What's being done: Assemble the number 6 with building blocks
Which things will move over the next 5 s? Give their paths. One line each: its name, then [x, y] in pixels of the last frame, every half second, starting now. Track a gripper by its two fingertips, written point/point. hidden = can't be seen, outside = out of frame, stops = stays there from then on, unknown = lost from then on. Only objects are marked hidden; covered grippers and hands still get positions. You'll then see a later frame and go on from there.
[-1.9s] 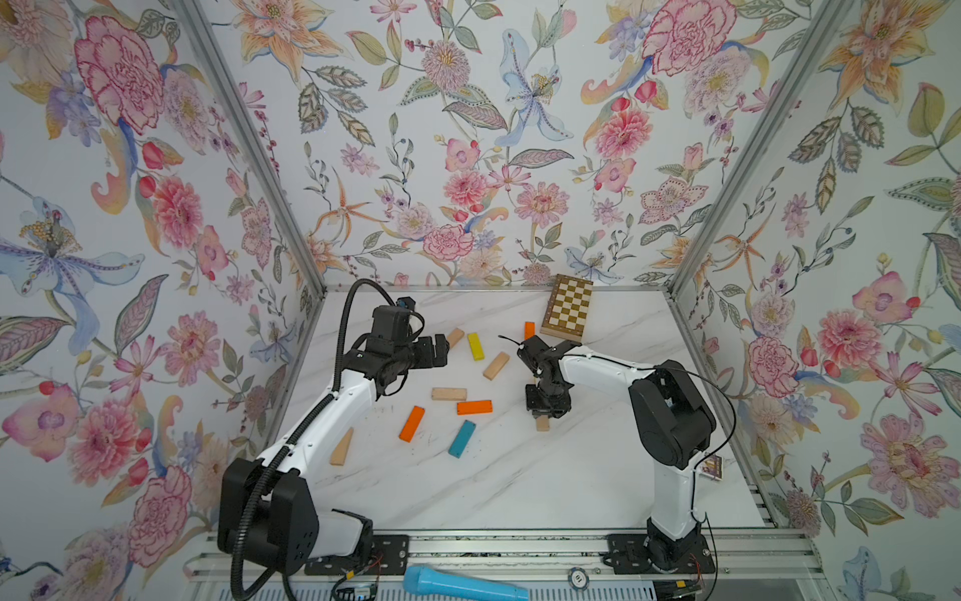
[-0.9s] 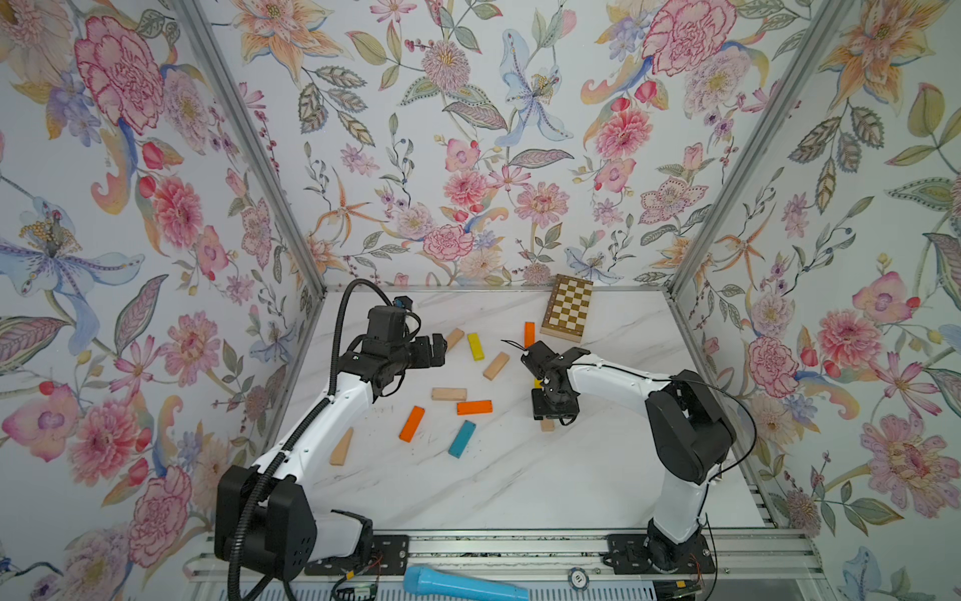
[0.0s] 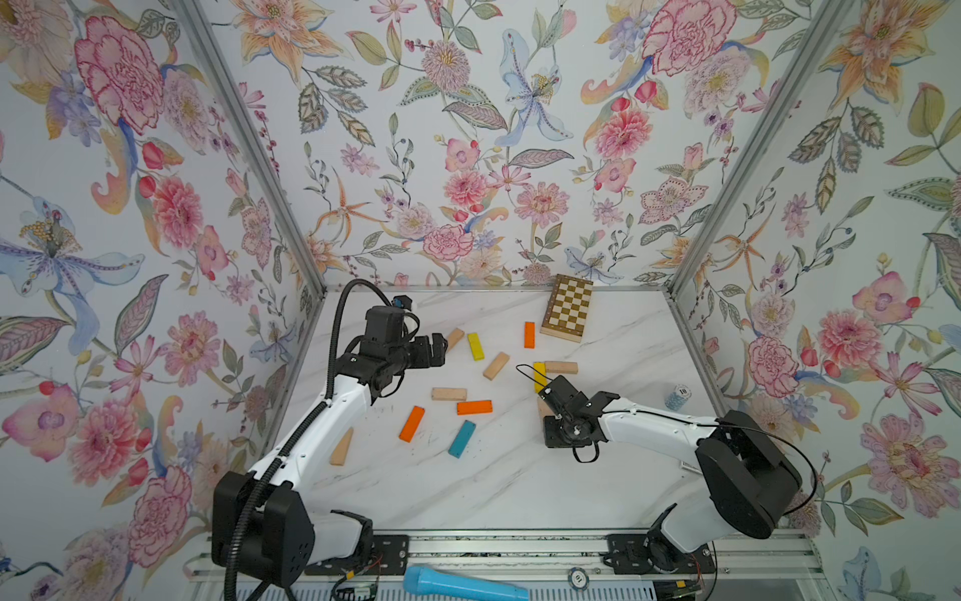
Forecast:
robot's left gripper: [409, 345]/[446, 343] [409, 345]/[446, 343] [409, 345]/[446, 343] [409, 345]/[446, 343] [439, 353]/[458, 353] [508, 390]/[509, 390] [524, 403]/[525, 403] [527, 409]/[528, 409] stops
robot's right gripper: [548, 437]/[562, 437] [550, 436]/[561, 434] [546, 431]/[555, 429] [546, 434]/[555, 433] [564, 407]/[572, 409] [561, 399]/[565, 402] [555, 409]/[558, 412] stops

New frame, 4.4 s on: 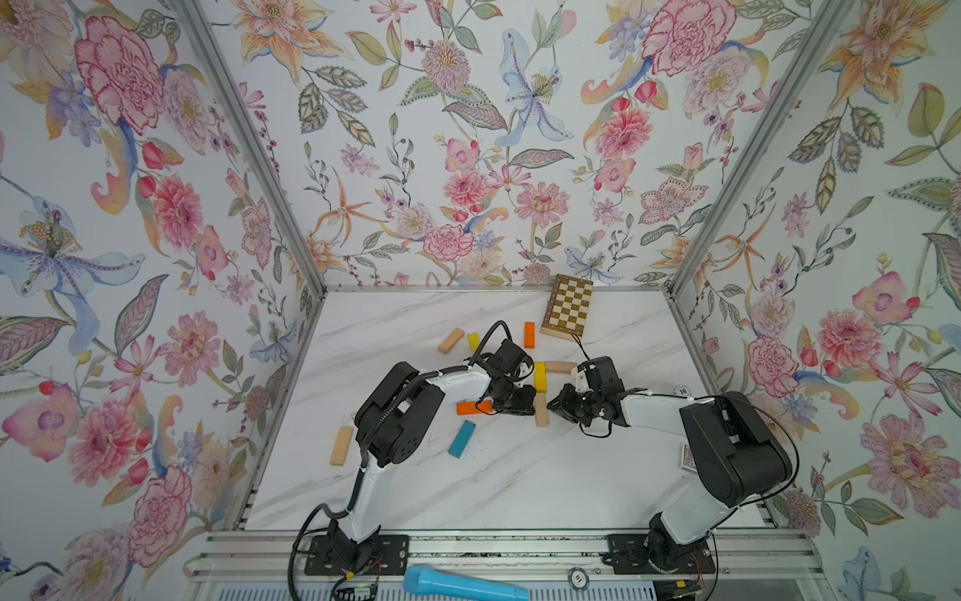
robot's left gripper: [533, 413]/[534, 413] [533, 412]/[534, 412] [535, 410]/[536, 411] [534, 410]/[535, 410] [513, 389]/[518, 390] [486, 362]/[506, 364] [467, 348]/[489, 351] [468, 352]/[488, 355] [468, 353]/[488, 355] [468, 353]/[488, 356] [475, 366]/[489, 369]
robot's right gripper: [548, 406]/[551, 409] [550, 406]/[553, 408] [552, 406]/[556, 408] [553, 405]/[556, 408] [557, 411]/[565, 413] [554, 435]/[566, 434] [549, 431]/[560, 430] [546, 428]/[556, 427] [545, 426]/[555, 425] [555, 424]/[565, 423] [563, 401]/[568, 402]

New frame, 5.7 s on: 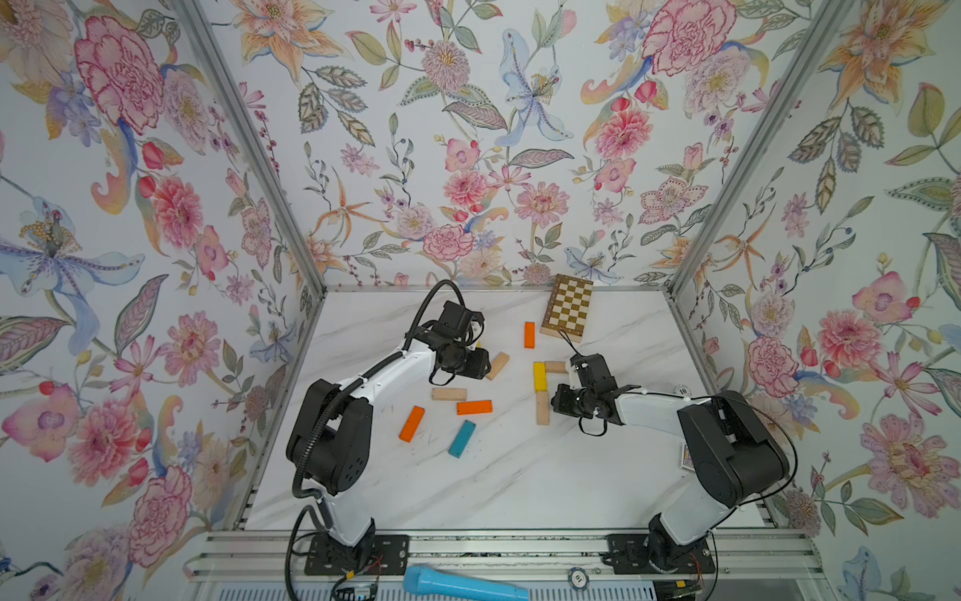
robot's left gripper: [476, 367]/[490, 369] [476, 367]/[490, 369] [476, 367]/[490, 369] [469, 366]/[491, 370] [414, 355]/[453, 355] [382, 367]/[422, 361] [378, 368]/[418, 361] [385, 367]/[424, 361] stops
robot's right gripper: [551, 402]/[554, 403] [549, 400]/[551, 401] [549, 400]/[551, 400] [556, 398]/[563, 400] [521, 373]/[540, 376] [494, 365]/[516, 371] [501, 346]/[521, 348] [522, 344]/[540, 344] [523, 334]/[541, 334] [519, 337]/[535, 337] [522, 338]/[530, 337]

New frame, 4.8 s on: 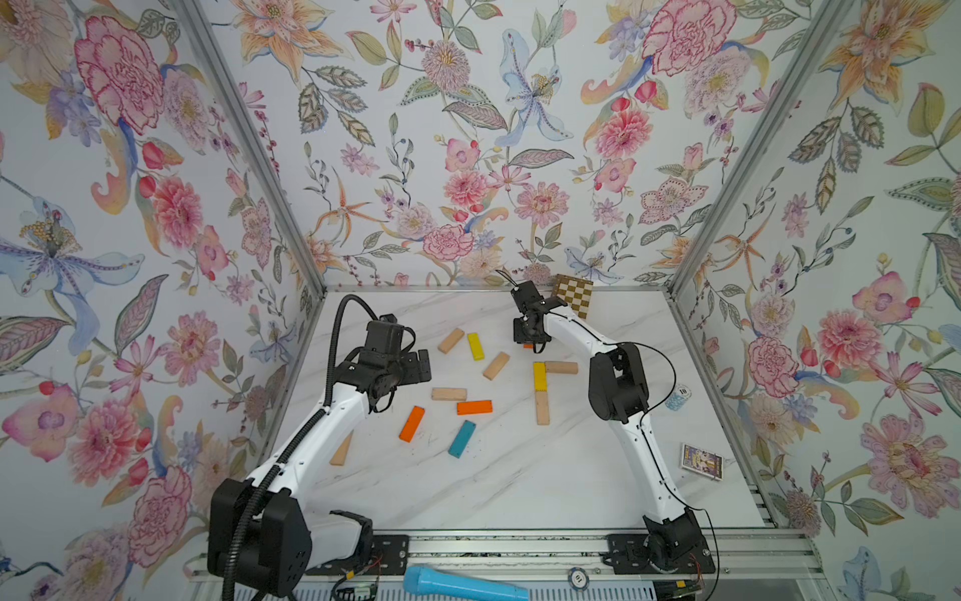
orange block: [529, 335] [526, 332] hidden [592, 401] [578, 399] [568, 398] stops
robot's left gripper: [388, 368]/[426, 363] [388, 368]/[426, 363] [390, 363]/[429, 358] [397, 362]/[434, 356] [398, 362]/[435, 357] [399, 362]/[435, 357] [398, 363]/[435, 357] [403, 364]/[440, 362] [407, 346]/[444, 345] [418, 343]/[431, 344] [424, 345]/[425, 345]
robot's right gripper: [521, 337]/[533, 337] [518, 334]/[526, 334] [570, 348]/[580, 350] [597, 393]/[605, 400] [574, 401]/[578, 410] [563, 391]/[567, 403] [568, 372]/[573, 390] [586, 387]/[605, 395] [568, 391]/[586, 391] [563, 393]/[565, 393] [560, 410]/[561, 411]

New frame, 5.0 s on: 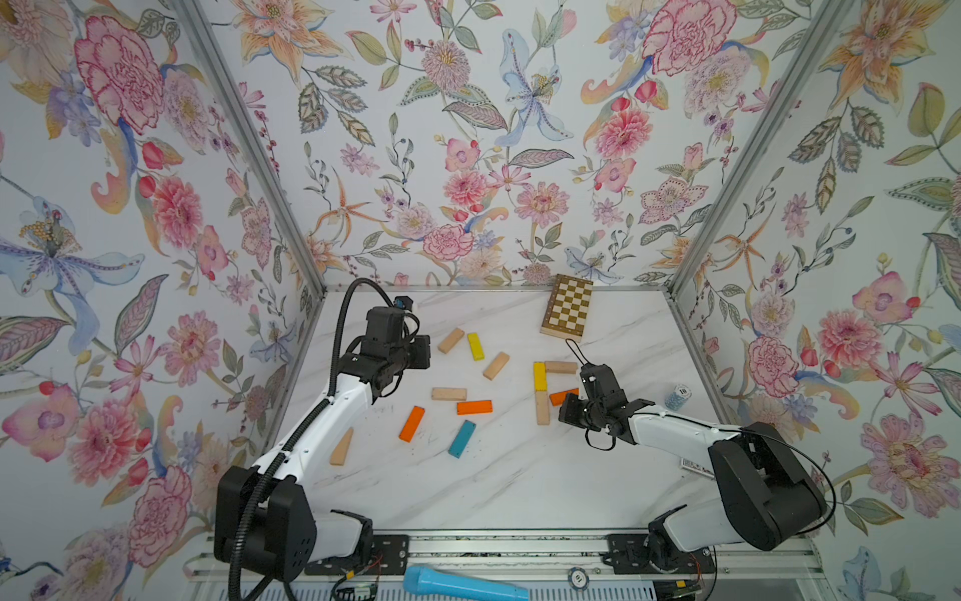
robot's left gripper: [424, 345]/[425, 345] [424, 345]/[425, 345] [424, 345]/[425, 345] [425, 345]/[426, 345] [426, 348]/[427, 348] [424, 348]/[429, 348] [426, 348]/[431, 348] [426, 349]/[431, 348] [427, 349]/[431, 349] [432, 352]/[438, 352] [494, 382]/[495, 382]
robot's right gripper: [560, 410]/[561, 411] [557, 409]/[557, 410] [554, 405]/[555, 405] [564, 387]/[564, 388] [582, 372]/[594, 377] [584, 383]/[592, 388] [583, 382]/[590, 387] [582, 383]/[589, 388] [580, 390]/[587, 396] [581, 390]/[588, 397] [593, 391]/[601, 397]

